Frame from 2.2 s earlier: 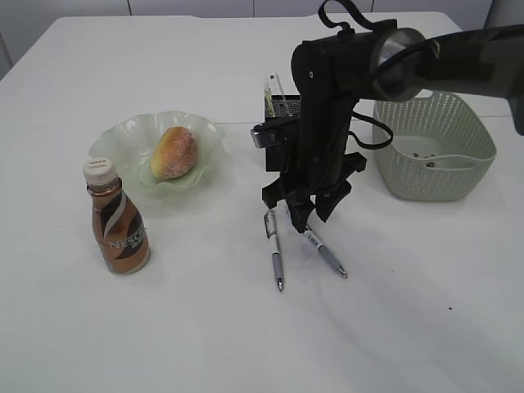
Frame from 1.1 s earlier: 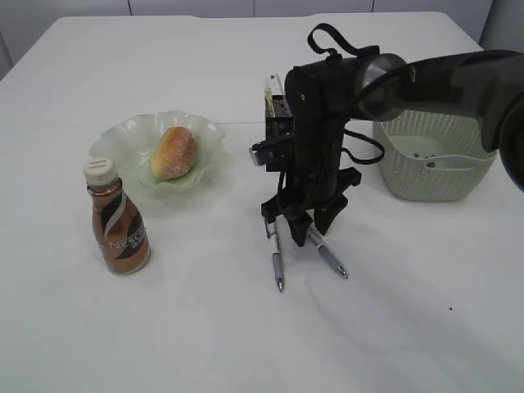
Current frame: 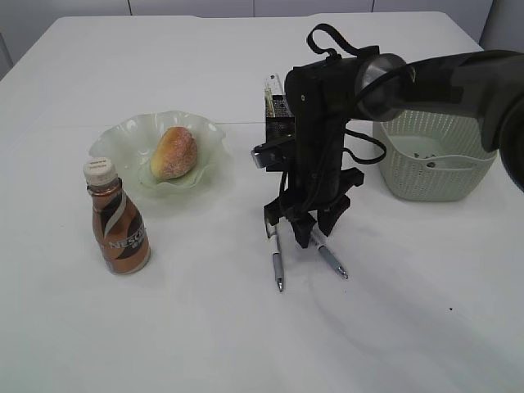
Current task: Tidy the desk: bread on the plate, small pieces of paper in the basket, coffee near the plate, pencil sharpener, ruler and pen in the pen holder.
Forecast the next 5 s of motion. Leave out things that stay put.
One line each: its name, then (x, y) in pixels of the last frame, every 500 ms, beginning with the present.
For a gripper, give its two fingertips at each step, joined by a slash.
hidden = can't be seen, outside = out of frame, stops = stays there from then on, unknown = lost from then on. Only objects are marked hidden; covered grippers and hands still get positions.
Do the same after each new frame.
pen with blue-grey grip: (317, 242) (317, 242) (317, 242) (317, 242) (316, 242) (312, 229) (305, 196) (296, 134) (286, 73) (276, 49) (281, 55)
robot's right gripper: (303, 241)/(324, 231) (305, 240)/(326, 230) (305, 241)/(326, 231) (306, 246)/(327, 236) (312, 243)/(320, 239) (307, 228)/(312, 226) (302, 193)/(308, 191) (305, 142)/(311, 140) (288, 81)/(294, 78) (275, 36)/(281, 33) (289, 30)/(295, 29)

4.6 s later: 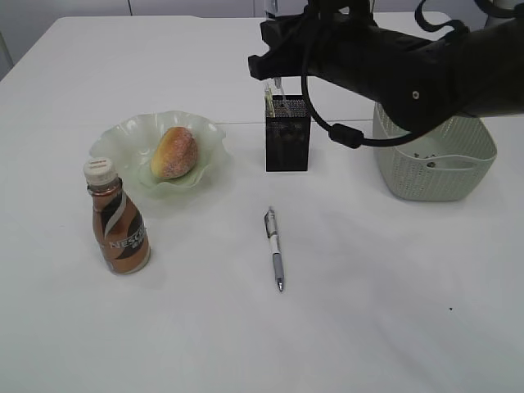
pen with blue-grey grip: (275, 47) (282, 56) (289, 64) (286, 90) (283, 116) (282, 122) (282, 122) hidden hidden hidden hidden
robot's right gripper: (275, 30)/(282, 28) (289, 35)/(295, 34) (291, 63)/(296, 62) (289, 74)/(299, 72) (284, 76)/(301, 72) (277, 70)/(294, 68) (276, 76)/(294, 74) (285, 97)/(303, 96) (282, 105)/(301, 107) (261, 166)/(282, 165) (272, 171)/(294, 172)

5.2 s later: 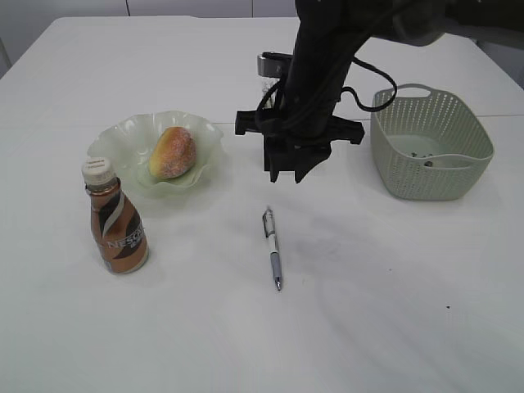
white pen with grey grip: (274, 248) (274, 248) (274, 248) (274, 248) (274, 248) (274, 248) (274, 248) (274, 248) (276, 247) (274, 231) (280, 158)
robot's right gripper: (275, 174)/(297, 176) (241, 215)/(263, 214) (255, 212)/(277, 209) (257, 220)/(286, 215) (262, 238)/(291, 232) (265, 240)/(294, 235) (262, 250)/(290, 246) (267, 250)/(285, 247) (275, 247)/(281, 246) (273, 236)/(278, 234) (274, 175)/(279, 173)

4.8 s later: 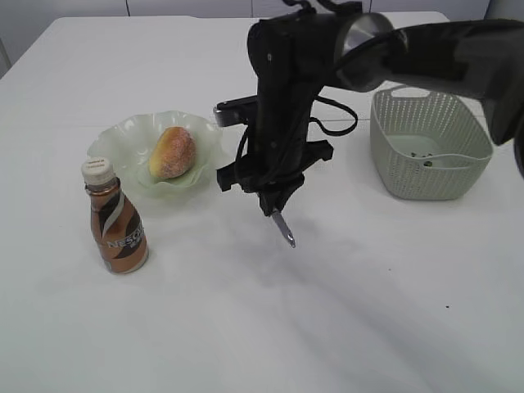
white pen with grey grip: (272, 206) (292, 87) (301, 13) (296, 18) (294, 34) (298, 54) (303, 74) (304, 82) (298, 81) (293, 84) (295, 115)
robot's right gripper: (271, 207)/(276, 206) (280, 83)/(286, 81) (313, 20)/(319, 18) (312, 15)/(318, 15) (297, 38)/(302, 38) (290, 71)/(295, 71) (298, 85)/(302, 84) (305, 87)/(310, 87) (299, 91)/(304, 90) (295, 89)/(302, 87) (286, 100)/(308, 95)

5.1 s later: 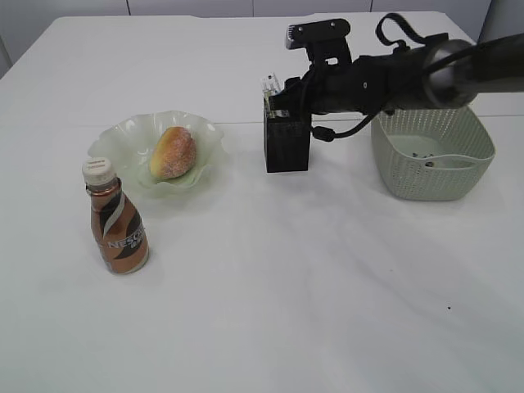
robot's right gripper: (287, 100)/(309, 95) (299, 79)/(323, 77) (329, 32)/(358, 32) outside outside outside stops

